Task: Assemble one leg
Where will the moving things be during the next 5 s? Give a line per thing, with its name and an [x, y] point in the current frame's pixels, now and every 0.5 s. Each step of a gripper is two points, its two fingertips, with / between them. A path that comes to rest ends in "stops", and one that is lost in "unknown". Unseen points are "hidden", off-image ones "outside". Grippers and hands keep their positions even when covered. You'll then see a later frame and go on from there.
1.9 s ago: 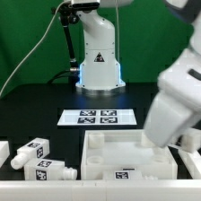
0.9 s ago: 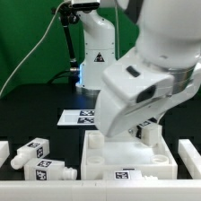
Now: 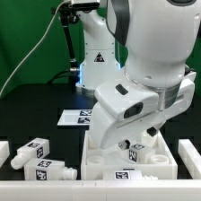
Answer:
white table leg with tags: [135, 153] [136, 153] [136, 153] [136, 153] [136, 153] [136, 153] [136, 153] [136, 153] [136, 153] [138, 141] [141, 125]
gripper: [127, 147]/[148, 136] [113, 147]/[141, 135] [112, 134]/[142, 125] [120, 135]/[148, 125] [125, 135]/[152, 123] [124, 144]/[151, 131] [126, 143]/[152, 131] [125, 151]/[151, 137] [120, 162]/[146, 148] [130, 158]/[142, 151] [131, 142]/[141, 136]

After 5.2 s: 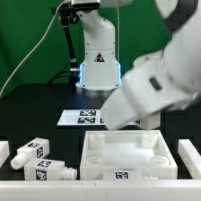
white table leg with tags: [142, 119] [146, 117] [153, 110] [148, 119] [143, 127] [156, 129] [165, 128] [164, 130] [165, 134] [168, 141] [168, 143]
gripper: [134, 120]/[145, 114] [137, 123]/[149, 118] [143, 116]/[157, 112] [134, 122]/[149, 119] [140, 129]/[155, 127] [142, 134]/[158, 132] [158, 129]/[173, 127] [153, 133]/[167, 131] [155, 136]/[169, 134] [160, 144]/[174, 141] [159, 146]/[174, 144]

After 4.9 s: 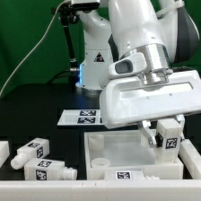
gripper: [159, 146]/[174, 143] [150, 146]/[182, 139] [158, 130]/[191, 122] [160, 123]/[193, 113] [159, 117]/[192, 107] [146, 118]/[184, 111] [143, 120]/[181, 114] [145, 121]/[183, 116] [155, 128]/[193, 124] [159, 130]/[178, 127] [158, 131]/[174, 127]

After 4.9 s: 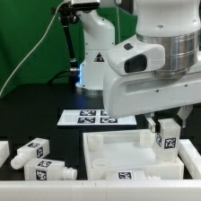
white table leg with tags: [167, 143] [165, 142] [165, 141] [169, 140] [169, 140] [170, 140] [170, 140] [170, 140] [170, 140] [171, 141] [173, 141]
white square tabletop: [132, 156] [133, 156] [134, 155] [135, 155] [135, 155] [135, 155] [135, 155] [135, 155] [135, 155] [139, 155] [142, 155]
gripper: [158, 131]/[174, 128] [158, 130]/[175, 129] [158, 127]/[173, 129] [167, 125]/[178, 130] [160, 123]/[187, 129] [152, 128]/[190, 126] [151, 134]/[188, 125] [150, 134]/[183, 123] [151, 132]/[182, 122] [163, 128]/[177, 124] [162, 127]/[178, 124]

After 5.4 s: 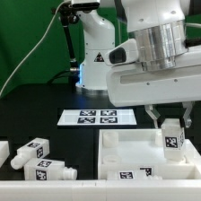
white table leg with tags: [174, 141] [178, 141] [179, 142] [178, 142] stops
gripper: [164, 127]/[181, 127] [175, 124]/[187, 127] [175, 123]/[191, 129] [163, 127]/[197, 129] [163, 128]/outside [164, 132]/[199, 125] [171, 132]/[189, 128] [172, 131]/[187, 128] [169, 130]/[186, 130] [168, 128]/[181, 130] [163, 127]/[194, 131]

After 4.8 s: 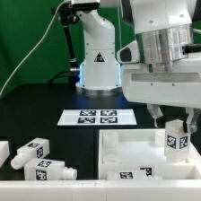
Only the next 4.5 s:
gripper: [164, 127]/[186, 131] [161, 128]/[199, 129] [161, 132]/[199, 128] [166, 137]/[196, 128] [173, 135]/[187, 131] [172, 135]/[187, 132] [169, 133]/[187, 134] [170, 132]/[184, 135] [161, 133]/[198, 136] [160, 136]/[198, 133]

